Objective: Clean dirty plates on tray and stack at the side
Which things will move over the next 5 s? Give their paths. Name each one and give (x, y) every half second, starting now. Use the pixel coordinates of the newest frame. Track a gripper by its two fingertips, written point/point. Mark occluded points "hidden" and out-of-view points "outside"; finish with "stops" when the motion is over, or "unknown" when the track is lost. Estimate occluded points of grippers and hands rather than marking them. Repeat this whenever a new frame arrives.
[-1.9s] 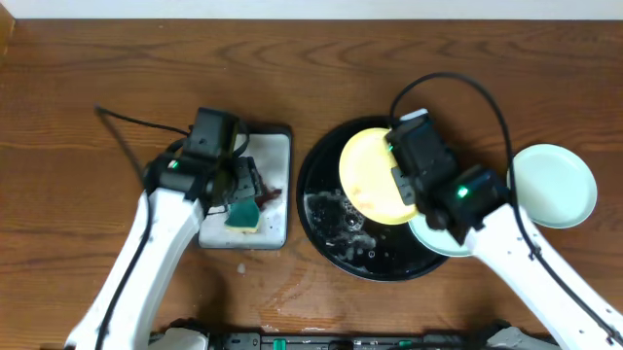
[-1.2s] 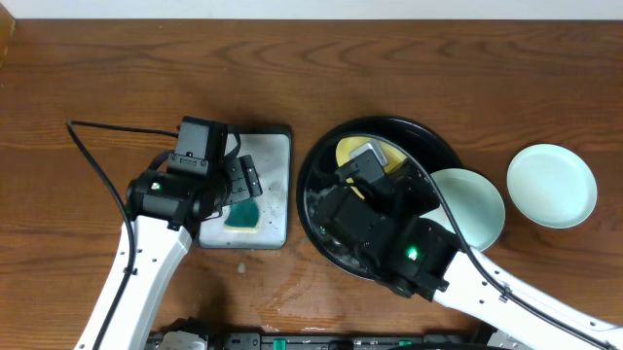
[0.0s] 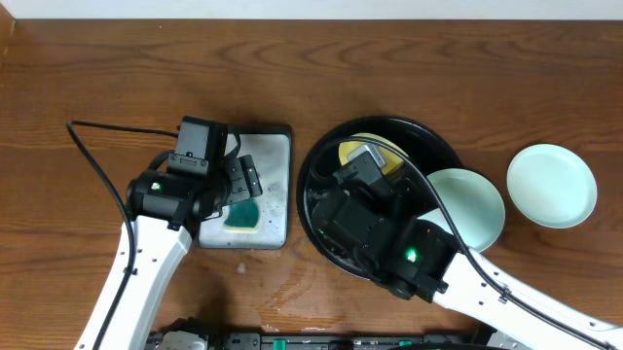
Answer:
yellow plate: (376, 162) (376, 162) (376, 162) (385, 168) (423, 174) (503, 180) (551, 184) stops
pale green plate: (456, 212) (456, 212) (456, 212) (456, 212) (456, 212) (456, 212) (456, 212) (456, 212) (448, 211) (422, 209) (377, 211)
robot's right gripper: (411, 160)/(411, 160) (411, 160)/(411, 160) (411, 160)/(411, 160) (410, 161)/(410, 161) (485, 140)/(485, 140) (596, 198)/(596, 199) (543, 172)/(559, 189) (492, 201)/(522, 209) (492, 230)/(498, 232) (468, 204)/(468, 204) (416, 213)/(423, 215)

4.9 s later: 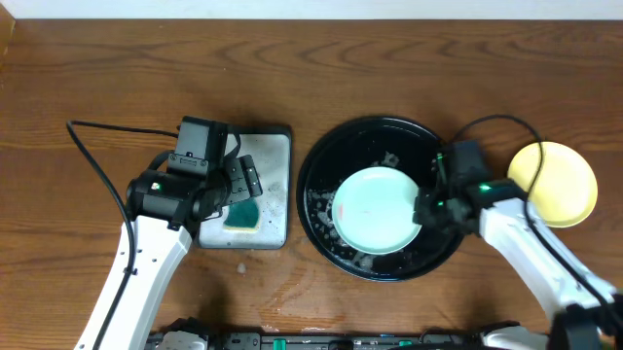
green and yellow sponge: (243, 208) (243, 208) (244, 208) (246, 207) (241, 209) (239, 213) (236, 218) (238, 213) (272, 180) (304, 194) (337, 209)
robot's left gripper: (209, 186)/(252, 175) (209, 188)/(252, 177) (227, 207)/(250, 202) (233, 208)/(251, 205) (230, 206)/(253, 201) (232, 219)/(253, 215) (229, 215)/(253, 210) (235, 220)/(238, 219) (279, 176)/(282, 176) (349, 195)/(352, 195) (381, 225)/(384, 225)
robot's right gripper: (422, 213)/(423, 213) (421, 170)/(437, 171) (424, 176)/(442, 175) (426, 182)/(443, 182) (427, 190)/(447, 190) (422, 192)/(440, 192) (422, 193)/(440, 193) (421, 197)/(439, 197) (416, 207)/(426, 207) (415, 209)/(415, 209) (415, 210)/(415, 210)

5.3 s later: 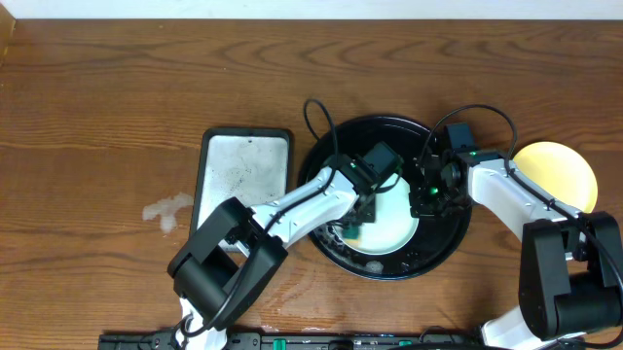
pale green plate: (375, 211) (369, 207) (369, 207) (369, 207) (369, 206) (369, 204) (369, 207) (373, 207) (378, 208) (390, 202) (399, 199)
green and yellow sponge: (356, 218) (352, 201) (387, 209) (374, 219) (340, 202) (367, 193) (369, 210) (327, 199) (274, 182) (230, 208) (231, 222)
robot's left gripper: (345, 215)/(347, 215) (348, 199)/(350, 199) (394, 210)/(397, 210) (372, 220)/(375, 220) (329, 200)/(332, 200) (369, 193)/(372, 193) (382, 215)/(384, 215) (329, 207)/(332, 207) (275, 171)/(278, 171) (217, 200)/(233, 195) (211, 197)/(247, 187)
robot's right gripper: (414, 212)/(414, 212) (409, 213)/(409, 213) (410, 213)/(410, 213) (410, 213)/(410, 213) (409, 214)/(409, 214) (409, 214)/(409, 214) (410, 214)/(410, 214) (410, 214)/(410, 214) (416, 212)/(416, 212) (440, 196)/(440, 196) (441, 187)/(441, 187)

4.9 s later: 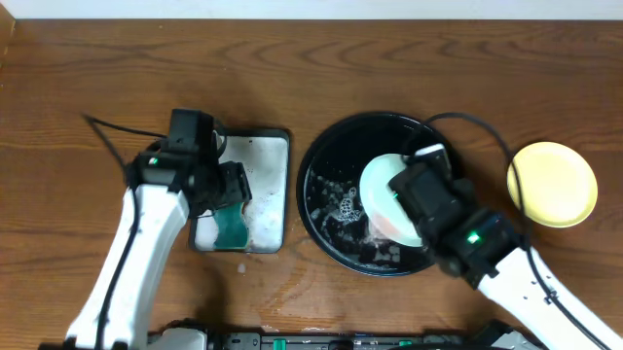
pale green plate: (402, 200) (388, 192) (381, 185) (380, 183) (381, 184) (384, 182) (387, 181) (388, 179) (393, 169) (396, 170) (457, 151)
robot's right gripper: (444, 189)/(444, 189) (424, 184)/(424, 184) (416, 171)/(416, 171) (412, 172)/(412, 172) (412, 172)/(412, 172) (415, 171)/(415, 171) (416, 170)/(416, 170) (416, 170)/(416, 170) (428, 155)/(428, 155) (431, 160)/(431, 160) (498, 153)/(498, 153)

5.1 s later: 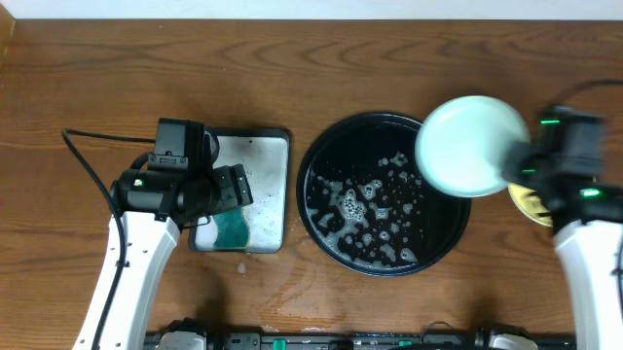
pale green plate: (472, 146) (549, 170) (554, 185) stops
robot's left gripper: (208, 199)/(248, 188) (208, 199)/(249, 188) (208, 199)/(249, 188) (208, 199)/(249, 188) (208, 199)/(249, 188) (208, 199)/(249, 188) (208, 199)/(249, 188) (207, 198)/(248, 187) (168, 178)/(220, 180) (170, 183)/(219, 186) (171, 192)/(218, 191)
robot's right gripper: (529, 158)/(529, 158) (581, 195)/(587, 208) (509, 144)/(526, 154) (416, 222)/(456, 197) (444, 219)/(503, 190) (434, 210)/(488, 191) (429, 211)/(481, 193) stops

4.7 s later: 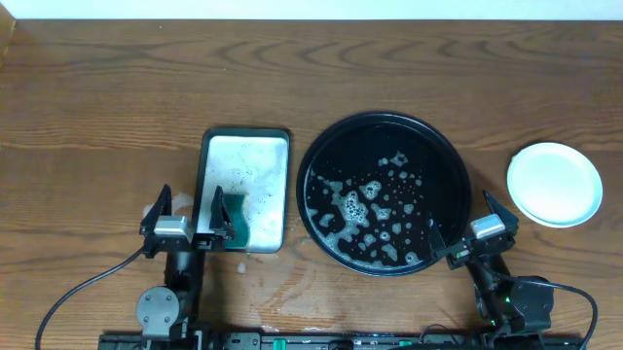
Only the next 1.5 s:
robot's left gripper: (169, 187)/(217, 188) (178, 199)/(222, 199) stops

